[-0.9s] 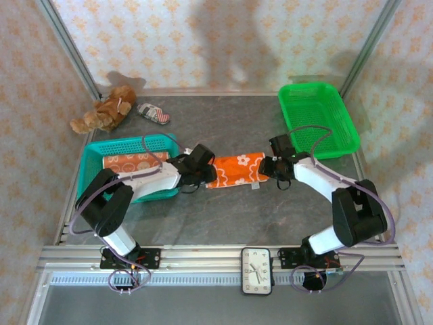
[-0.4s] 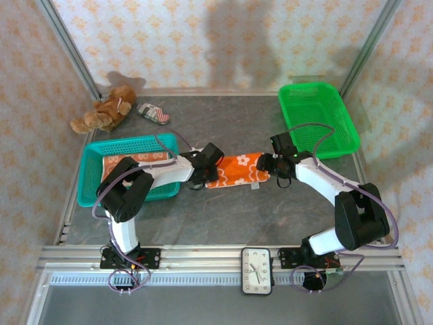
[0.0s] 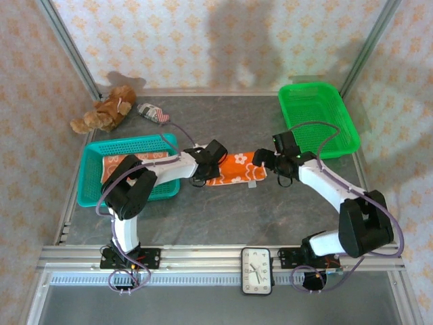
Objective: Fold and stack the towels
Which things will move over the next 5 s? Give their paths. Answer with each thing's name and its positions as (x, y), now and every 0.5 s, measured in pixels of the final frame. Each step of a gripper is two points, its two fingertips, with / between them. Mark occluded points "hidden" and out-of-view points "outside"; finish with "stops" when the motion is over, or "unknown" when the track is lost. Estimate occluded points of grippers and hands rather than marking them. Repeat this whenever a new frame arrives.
bright orange towel with white flowers: (234, 169) (199, 161) (166, 154) (158, 154) (153, 148) (150, 156) (147, 156) (141, 160) (138, 164) (135, 166) (134, 167)
robot's left gripper: (208, 173)/(208, 173) (191, 150)/(191, 150) (148, 142)/(148, 142) (135, 142)/(135, 142) (129, 136)/(129, 136) (128, 146)/(128, 146) (126, 147)/(126, 147) (122, 148)/(122, 148) (122, 148)/(123, 148) (120, 147)/(128, 149) (115, 143)/(140, 147)
robot's right gripper: (258, 160)/(279, 167) (259, 155)/(280, 163) (250, 147)/(271, 154) (248, 146)/(269, 153) (247, 146)/(268, 153) (246, 145)/(268, 152) (246, 145)/(268, 152) (246, 145)/(268, 152) (246, 145)/(267, 152) (246, 145)/(267, 152) (252, 144)/(274, 152)

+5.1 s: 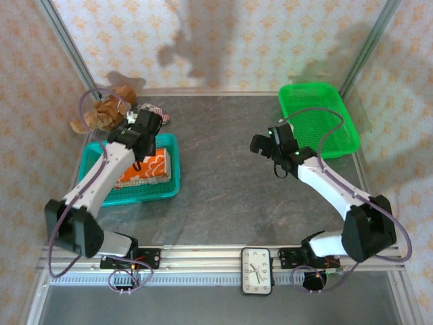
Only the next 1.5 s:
robot's left gripper: (115, 144)/(142, 145) (114, 157)/(140, 153) (122, 154)/(145, 150) (125, 153)/(149, 148)
robot's right gripper: (257, 143)/(280, 150) (291, 153)/(316, 159) (294, 150)/(318, 156) (294, 148)/(317, 154)

